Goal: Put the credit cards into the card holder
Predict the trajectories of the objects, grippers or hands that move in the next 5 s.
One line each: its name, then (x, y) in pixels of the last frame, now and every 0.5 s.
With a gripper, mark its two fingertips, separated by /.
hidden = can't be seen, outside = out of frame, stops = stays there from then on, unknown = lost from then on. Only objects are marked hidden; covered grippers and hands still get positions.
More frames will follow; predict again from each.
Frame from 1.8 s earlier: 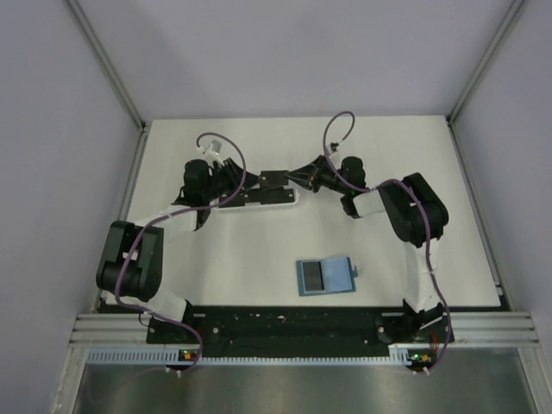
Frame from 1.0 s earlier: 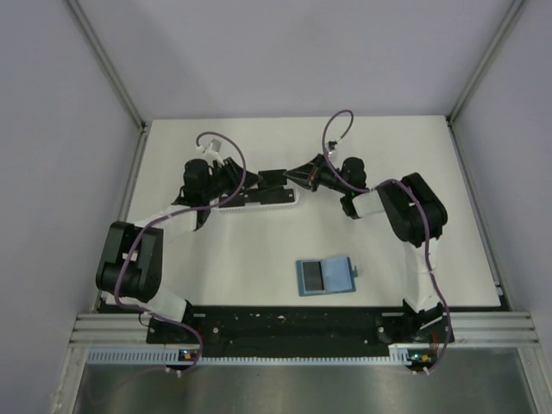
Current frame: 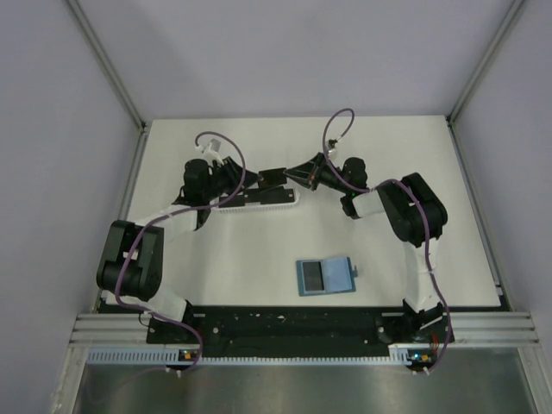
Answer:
black credit card: (273, 178) (273, 178) (273, 178) (273, 178) (272, 178) (272, 178) (270, 174) (265, 176) (265, 201) (271, 222) (280, 231)
robot's left gripper: (257, 178)/(261, 176) (257, 178)/(260, 176) (257, 178)/(260, 176) (256, 178)/(260, 175) (256, 177)/(259, 175) (258, 176)/(261, 175) (263, 173)/(263, 173) (259, 170)/(259, 170) (254, 196)/(254, 196) (259, 217)/(259, 217) (272, 226)/(272, 226)
robot's right gripper: (283, 172)/(283, 172) (283, 172)/(283, 172) (283, 172)/(283, 172) (283, 172)/(283, 172) (283, 173)/(283, 173) (283, 174)/(283, 174) (281, 175)/(281, 175) (285, 173)/(292, 179) (292, 196)/(298, 199) (296, 227)/(302, 227) (296, 227)/(299, 227)

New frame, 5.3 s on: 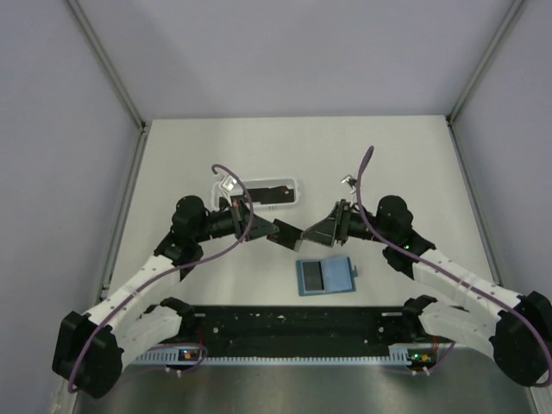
black credit card: (285, 235) (287, 247) (288, 261) (293, 268) (298, 271) (300, 271) (308, 266) (333, 259) (351, 262) (355, 271) (355, 274)
robot's left gripper: (278, 228)/(278, 228) (282, 240)/(282, 240) (285, 252)/(285, 252) (288, 258)/(288, 258) (297, 260)/(297, 260) (299, 259)/(299, 259) (298, 251)/(301, 256) (277, 231)/(286, 236) (309, 253)/(315, 257) (333, 261)/(338, 264) (336, 273)/(340, 275)
robot's right gripper: (301, 235)/(306, 231) (307, 252)/(312, 244) (312, 261)/(317, 253) (314, 267)/(318, 259) (304, 269)/(307, 263) (301, 267)/(302, 265) (305, 265)/(305, 265) (336, 253)/(336, 253) (350, 259)/(350, 259) (355, 268)/(355, 268) (356, 269)/(356, 269)

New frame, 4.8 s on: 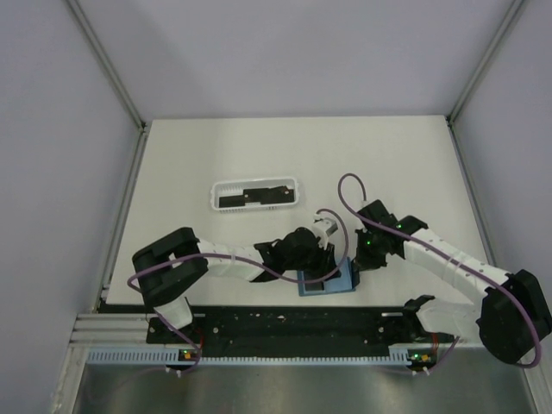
robot's left gripper: (336, 271)/(340, 273) (335, 276)/(339, 278) (328, 278)/(331, 279) (327, 278)/(328, 278) (345, 270)/(345, 270) (341, 275)/(341, 275) (331, 277)/(331, 277) (325, 278)/(325, 278) (327, 271)/(327, 271) (339, 269)/(339, 269) (340, 270)/(340, 270)

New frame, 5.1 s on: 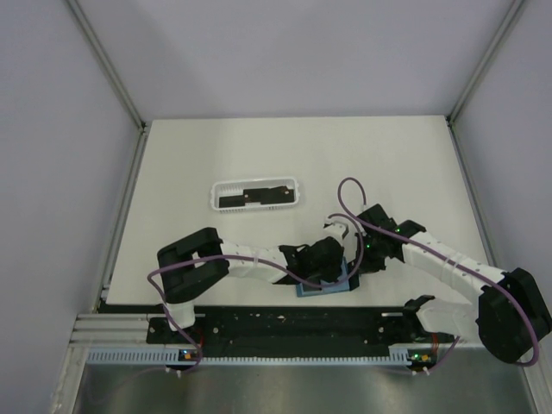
black credit card: (354, 275) (354, 275) (354, 275) (355, 273) (355, 270) (349, 273) (347, 276) (345, 275) (341, 276) (337, 276) (330, 275)
blue card holder: (323, 277) (323, 277) (323, 277) (323, 277) (322, 277) (322, 277) (322, 277) (322, 277) (320, 279) (317, 282) (314, 284)
robot's left gripper: (340, 272)/(340, 272) (341, 276)/(341, 276) (332, 278)/(332, 278) (324, 280)/(324, 280) (320, 282)/(320, 282) (320, 282)/(320, 282) (320, 282)/(320, 282) (320, 282)/(320, 282) (321, 282)/(321, 282) (315, 286)/(315, 286) (313, 281)/(313, 281)
robot's right gripper: (355, 272)/(355, 272) (355, 272)/(355, 272) (355, 272)/(355, 272) (355, 272)/(355, 272) (357, 264)/(357, 264) (349, 272)/(349, 272) (347, 274)/(347, 274) (343, 272)/(343, 272) (338, 275)/(338, 275) (334, 271)/(334, 271) (329, 272)/(329, 272)

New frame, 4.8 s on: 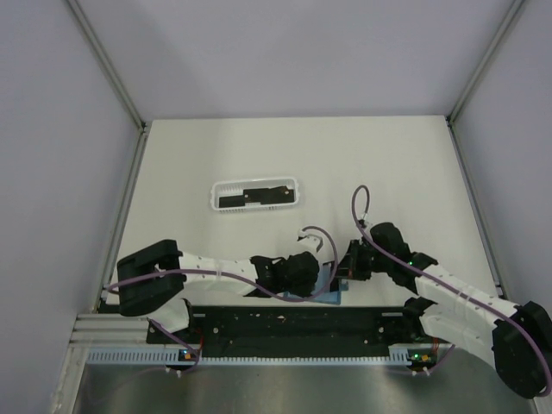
black credit card: (334, 277) (323, 272) (316, 279) (309, 279) (312, 275) (313, 278) (310, 279) (306, 280) (308, 274) stops
blue card holder: (314, 284) (313, 284) (313, 284) (308, 282) (313, 280) (314, 278) (314, 279) (314, 279) (312, 275) (308, 273) (309, 273)
robot's left gripper: (313, 286)/(313, 286) (301, 269)/(301, 269) (275, 280)/(275, 280) (276, 288)/(276, 288) (286, 290)/(286, 290) stops
robot's right gripper: (331, 274)/(331, 274) (324, 269)/(324, 269) (317, 276)/(317, 276) (309, 276)/(309, 276) (312, 273)/(312, 273) (313, 276)/(313, 276) (307, 279)/(307, 279) (306, 278)/(306, 278) (306, 272)/(306, 272) (299, 272)/(299, 272) (304, 275)/(304, 275)

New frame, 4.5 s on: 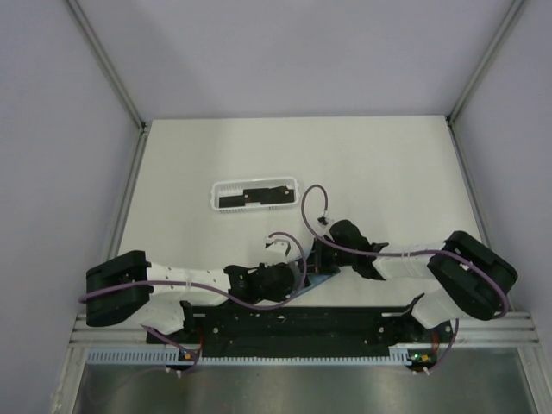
black credit card: (306, 271) (306, 272) (306, 273) (308, 273) (313, 273) (317, 273) stops
blue card holder: (308, 273) (309, 273) (309, 273) (314, 273) (323, 273) (327, 273) stops
robot's left gripper: (287, 289)/(287, 289) (288, 289)/(288, 289) (287, 289)/(287, 289) (287, 289)/(287, 289) (287, 288)/(287, 288) (287, 288)/(287, 288) (291, 286)/(291, 286) (300, 281)/(300, 281) (301, 280)/(301, 280) (300, 281)/(300, 281) (294, 283)/(294, 283)
robot's right gripper: (299, 272)/(299, 272) (304, 275)/(304, 275) (298, 276)/(298, 276) (302, 273)/(308, 273) (314, 271)/(320, 270) (330, 266)/(331, 265) (332, 266)/(332, 266) (325, 267)/(325, 267) (324, 268)/(324, 268) (340, 245)/(358, 243) (357, 252)/(367, 251)

